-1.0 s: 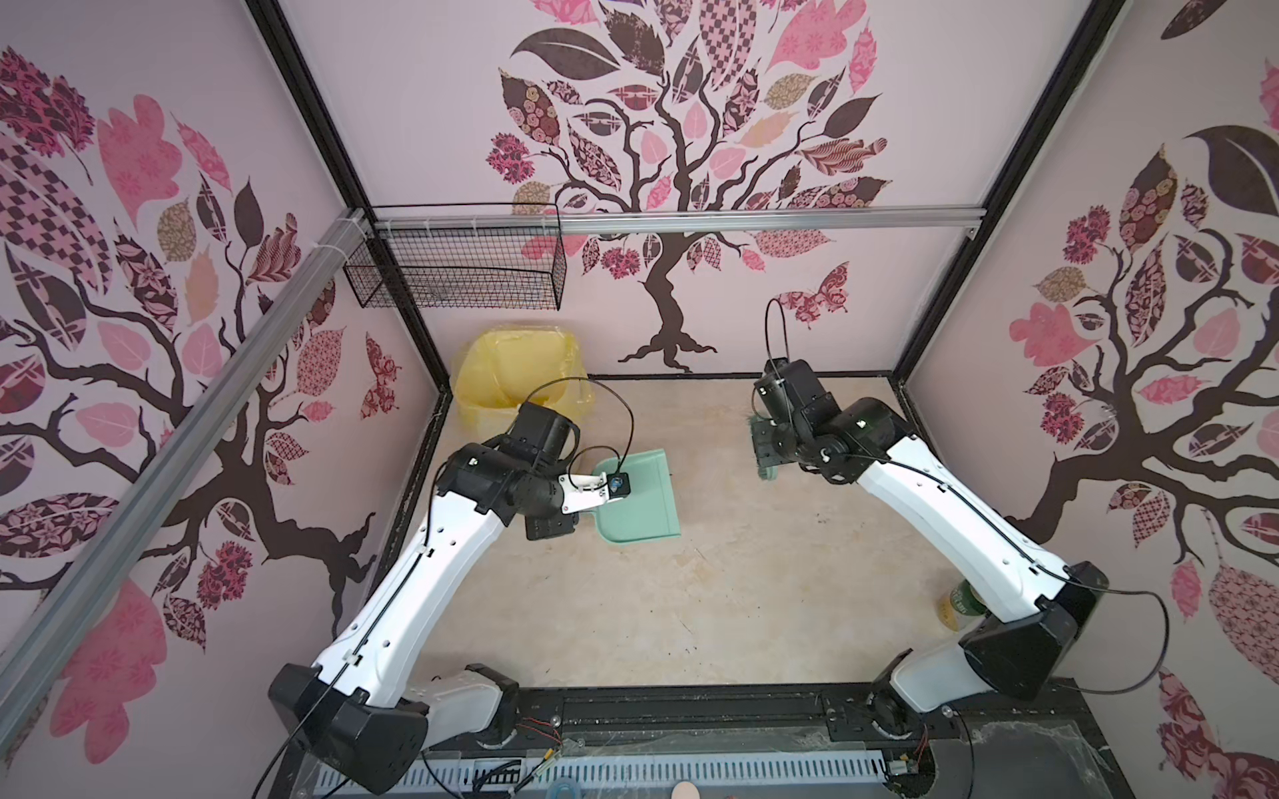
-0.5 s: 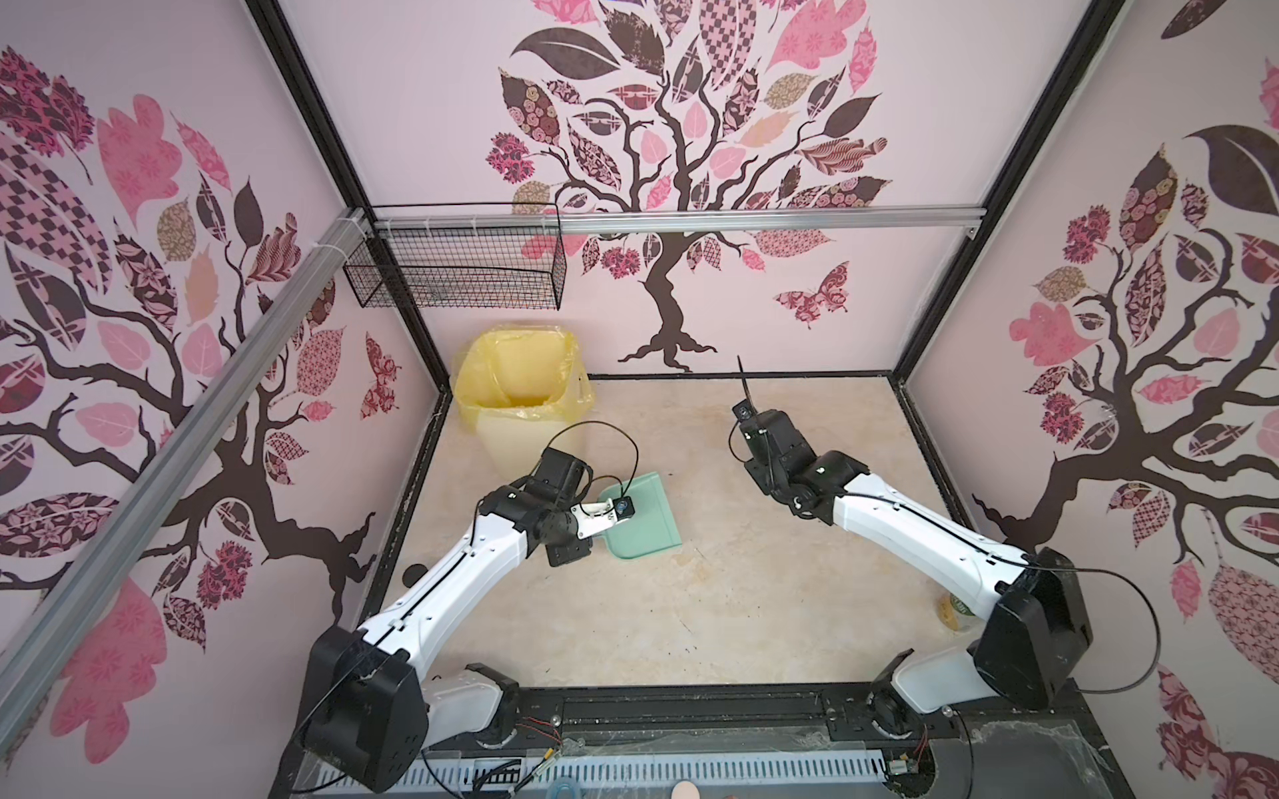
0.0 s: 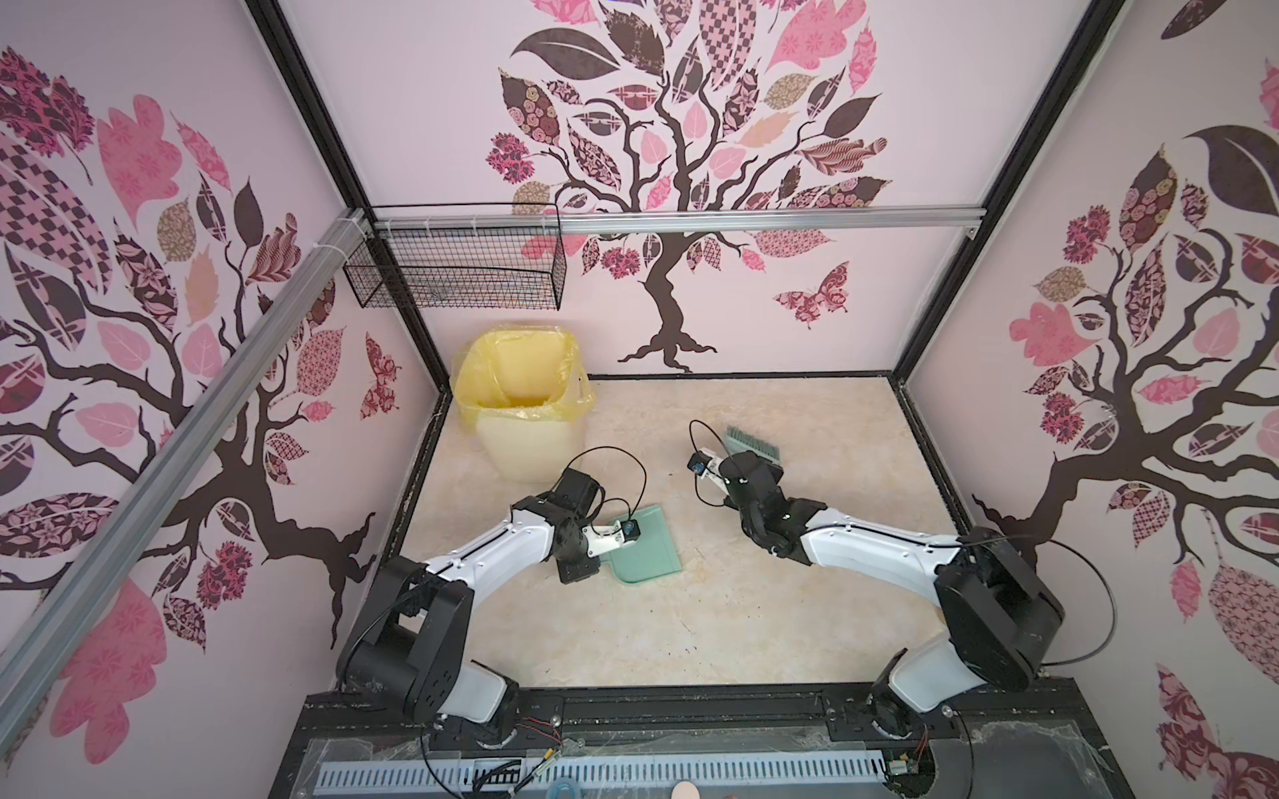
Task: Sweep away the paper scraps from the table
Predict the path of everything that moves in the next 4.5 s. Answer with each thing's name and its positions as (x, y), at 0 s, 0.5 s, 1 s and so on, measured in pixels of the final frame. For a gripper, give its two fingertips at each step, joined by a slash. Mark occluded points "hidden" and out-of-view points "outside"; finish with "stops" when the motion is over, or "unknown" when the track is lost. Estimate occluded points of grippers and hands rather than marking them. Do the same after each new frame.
green hand brush: (749, 457) (756, 490) (765, 516) stops
robot's left gripper: (588, 555)/(591, 567) (592, 558)/(594, 569) (589, 557)/(592, 569) (585, 559)/(589, 576) (590, 545)/(595, 569) (523, 443)/(549, 455) (491, 483)/(522, 481) (489, 483)/(533, 477) stops
robot's right gripper: (745, 462)/(747, 459) (748, 502)/(749, 499) (757, 524)/(760, 517) (757, 548)/(767, 528) (740, 585)/(764, 539) (759, 475)/(806, 449) (819, 494)/(870, 497) (819, 489)/(869, 495) (823, 470)/(871, 477) (820, 473)/(867, 480)

